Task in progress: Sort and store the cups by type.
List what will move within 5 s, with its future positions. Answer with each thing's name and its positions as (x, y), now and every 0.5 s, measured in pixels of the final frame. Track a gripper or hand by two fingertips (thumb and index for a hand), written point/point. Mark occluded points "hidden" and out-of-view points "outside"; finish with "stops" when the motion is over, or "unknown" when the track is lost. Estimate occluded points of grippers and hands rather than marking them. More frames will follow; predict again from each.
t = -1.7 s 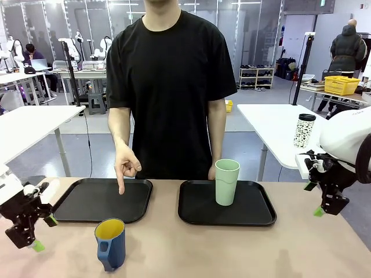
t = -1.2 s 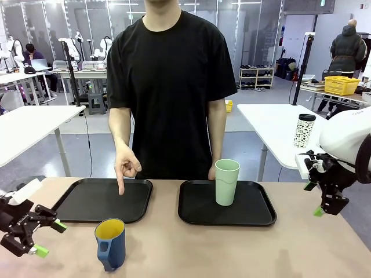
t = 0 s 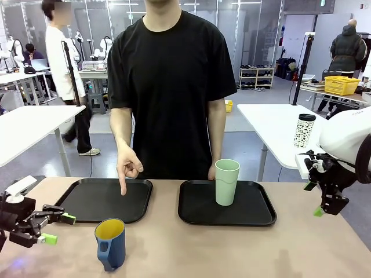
blue mug with yellow interior: (111, 244) (111, 244) (111, 244) (111, 244) (111, 244) (111, 245) (110, 247) (111, 247) (113, 247) (113, 246) (100, 235)
hand on the left: (141, 170)/(123, 194) (142, 170)/(124, 194) (142, 170)/(125, 193) (143, 170)/(125, 193) (143, 169)/(125, 193) (143, 169)/(125, 192) (143, 169)/(125, 191) (142, 169)/(124, 192) (142, 169)/(123, 192) (144, 160)/(134, 173) (138, 169)/(134, 176)
robot's left gripper: (56, 242)/(73, 222) (74, 256)/(92, 234) (84, 264)/(101, 241) (95, 262)/(109, 239) (99, 261)/(113, 238) (103, 258)/(116, 235) (106, 264)/(121, 240) (110, 267)/(125, 243) (118, 262)/(129, 244) (123, 256)/(128, 248) (108, 248)/(120, 231)

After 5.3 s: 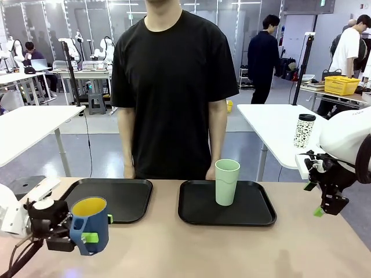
blue mug with yellow interior: (90, 226) (92, 213) (95, 200) (97, 186) (105, 170) (108, 160) (104, 161) (97, 161) (96, 165) (96, 170) (97, 176)
hand on the right: (207, 178)/(212, 184) (208, 179)/(213, 184) (209, 179)/(214, 184) (210, 180)/(214, 184) (209, 179)/(214, 184) (207, 179)/(212, 184) (204, 179)/(209, 184) (200, 180)/(205, 185) (201, 180)/(205, 185) (204, 180)/(208, 185) (207, 180)/(211, 185)
robot's left gripper: (99, 239)/(111, 221) (94, 236)/(107, 218) (95, 236)/(108, 217) (107, 194)/(115, 180) (117, 167)/(122, 158) (118, 166)/(122, 158) (111, 168)/(116, 159) (105, 168)/(110, 158) (103, 170)/(109, 161) (102, 178)/(108, 168) (103, 182)/(109, 173)

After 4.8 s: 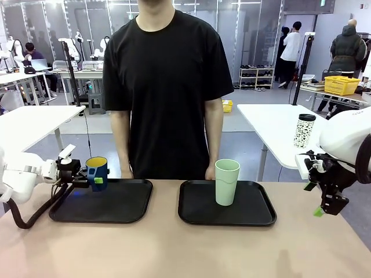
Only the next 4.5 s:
hand on the left: (132, 181)/(128, 186) (133, 181)/(130, 186) (134, 181)/(130, 186) (134, 181)/(131, 186) (134, 181)/(131, 186) (135, 181)/(132, 186) (136, 181)/(133, 186) (137, 181)/(134, 186) (141, 181)/(138, 186) (146, 181)/(143, 186)
hand on the right: (206, 180)/(210, 185) (209, 180)/(213, 185) (209, 180)/(213, 185) (209, 180)/(214, 185) (209, 180)/(214, 185) (210, 180)/(214, 185) (211, 180)/(215, 185) (212, 180)/(216, 185) (216, 180)/(220, 185) (222, 180)/(226, 185)
robot's left gripper: (103, 181)/(109, 172) (103, 184)/(109, 175) (102, 183)/(108, 175) (102, 185)/(108, 177) (98, 187)/(106, 176) (95, 188)/(103, 176) (88, 186)/(95, 175) (77, 187)/(83, 175) (60, 180)/(66, 167) (61, 178)/(64, 165)

